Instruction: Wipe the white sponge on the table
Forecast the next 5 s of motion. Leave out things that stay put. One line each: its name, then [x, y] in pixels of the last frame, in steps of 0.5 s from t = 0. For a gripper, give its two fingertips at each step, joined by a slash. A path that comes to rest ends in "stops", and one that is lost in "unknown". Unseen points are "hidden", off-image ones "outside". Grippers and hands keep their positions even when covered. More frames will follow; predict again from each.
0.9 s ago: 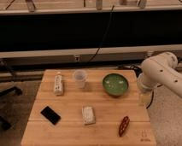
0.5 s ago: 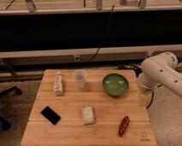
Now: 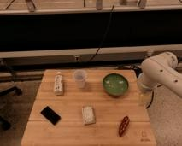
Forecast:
robot's right gripper: [140, 106]/[135, 85] [140, 106]/[135, 85] [133, 109]/[128, 89] [124, 114]/[117, 93] [109, 120]/[101, 100] [100, 126]/[89, 107] [100, 126]/[88, 108] [98, 127]/[86, 110] [98, 127]/[86, 110] [99, 126]/[88, 109] [97, 120]/[90, 111]

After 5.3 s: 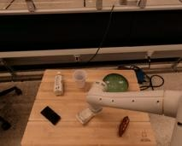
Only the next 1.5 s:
white sponge: [86, 115] [91, 112] [86, 111] [90, 110]
robot's right gripper: [94, 115]/[92, 112] [98, 110]/[97, 108] [93, 108]/[92, 106] [97, 108]/[96, 107]

